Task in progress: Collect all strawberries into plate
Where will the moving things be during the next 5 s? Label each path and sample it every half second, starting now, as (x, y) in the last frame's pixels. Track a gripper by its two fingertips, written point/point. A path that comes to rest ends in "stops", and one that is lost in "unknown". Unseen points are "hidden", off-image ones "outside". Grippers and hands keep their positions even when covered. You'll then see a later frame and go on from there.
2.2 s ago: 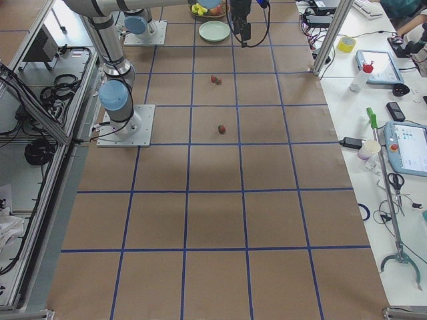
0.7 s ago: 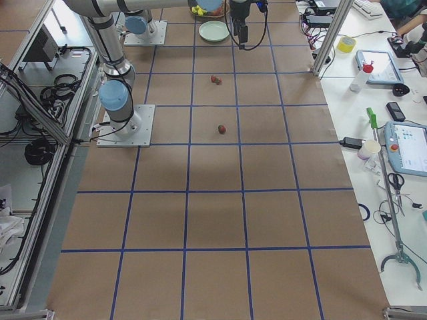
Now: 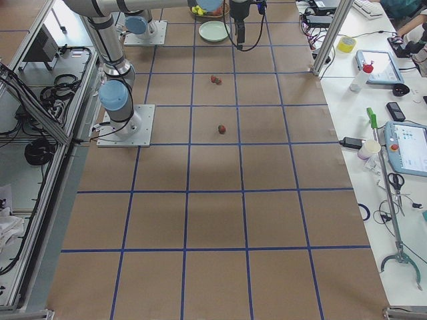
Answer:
red strawberry: (218, 81) (218, 81) (218, 81) (218, 81) (218, 81) (218, 81) (218, 76) (217, 68) (216, 60) (215, 61) hidden
robot's right gripper: (238, 36)/(240, 49) (236, 36)/(236, 49) (230, 54)/(227, 65) (224, 68)/(221, 79) (221, 74)/(218, 85) (220, 77)/(217, 86) (222, 78)/(220, 82) (224, 60)/(223, 64) (217, 58)/(216, 62) (217, 57)/(216, 64) (222, 63)/(220, 72)

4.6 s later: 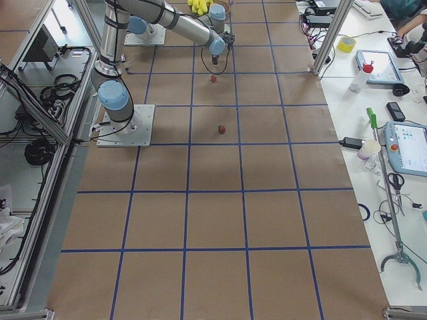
red strawberry: (213, 79) (213, 79) (213, 79) (214, 77) (215, 75) (215, 70) (215, 61) (214, 52) (215, 53) (217, 56) hidden
robot's right gripper: (218, 56)/(216, 64) (221, 65)/(220, 74) (217, 74)/(216, 83) (213, 77)/(212, 85) (213, 79)/(213, 82) (216, 67)/(215, 71) (216, 55)/(214, 58) (217, 47)/(215, 51) (217, 50)/(214, 54) (227, 46)/(222, 56) (235, 68)/(232, 78)

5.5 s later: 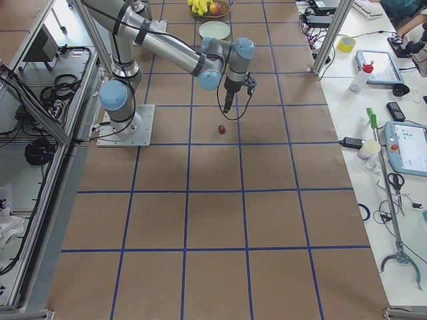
red strawberry: (222, 129) (222, 129) (222, 129) (222, 129) (223, 125) (224, 119) (226, 113) (222, 90) (218, 65) (216, 66) (214, 67)
robot's right gripper: (228, 98)/(226, 110) (223, 115)/(222, 128) (222, 120)/(223, 134) (221, 122)/(223, 134) (221, 126)/(222, 132) (222, 125)/(223, 130) (226, 95)/(226, 99) (219, 68)/(218, 72) (218, 62)/(217, 66) (217, 64)/(216, 68) (216, 63)/(215, 69)

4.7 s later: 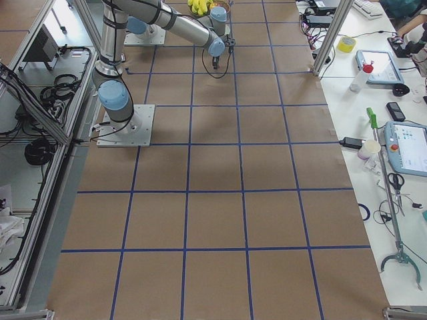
robot's left gripper: outside outside/(222, 2) outside/(221, 4) (219, 13)/(217, 22) (214, 31)/(211, 39) (212, 41)/(207, 50) (213, 49)/(207, 56) (215, 53)/(209, 60) (215, 56)/(210, 62) (214, 59)/(214, 59) (218, 55)/(217, 55)
robot's right gripper: (216, 65)/(215, 69) (218, 59)/(216, 68) (229, 60)/(229, 72) (237, 54)/(238, 67) (238, 32)/(241, 45) stops

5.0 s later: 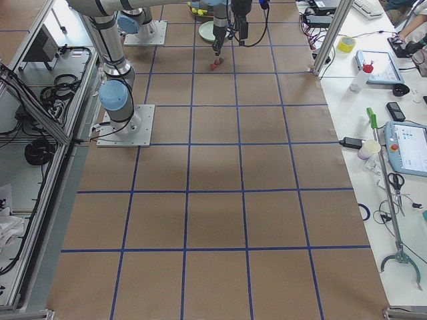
red strawberry: (221, 60) (221, 60) (221, 60) (221, 60) (221, 55) (221, 43) (221, 30) (219, 27) (215, 28) (212, 28) (211, 26)
robot's left gripper: (217, 55)/(217, 55) (221, 48)/(221, 55) (219, 52)/(225, 59) (218, 57)/(223, 63) (222, 57)/(224, 60) (227, 40)/(228, 43) (221, 26)/(221, 29) (215, 24)/(215, 26) (218, 19)/(218, 26) (223, 25)/(223, 33) (221, 41)/(220, 49)

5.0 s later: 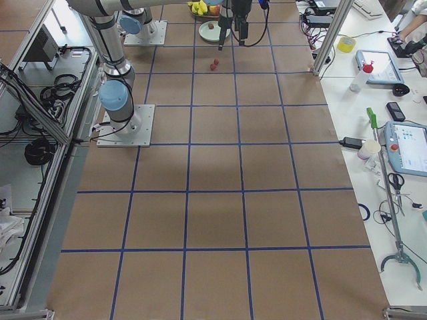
red strawberry: (216, 63) (216, 63) (216, 63) (215, 65) (214, 68) (213, 71) (213, 71) (213, 71) (213, 71) (213, 71) (218, 64)
red strawberry: (213, 67) (213, 67) (213, 67) (212, 68) (210, 71) (209, 73) stops
robot's left gripper: (221, 41)/(220, 48) (217, 53)/(215, 60) (215, 57)/(213, 63) (214, 62)/(213, 65) (214, 63)/(214, 63) (219, 56)/(219, 56) (216, 60)/(216, 63) (210, 62)/(212, 70) (210, 66)/(214, 73) (210, 70)/(212, 74) (214, 68)/(216, 71)

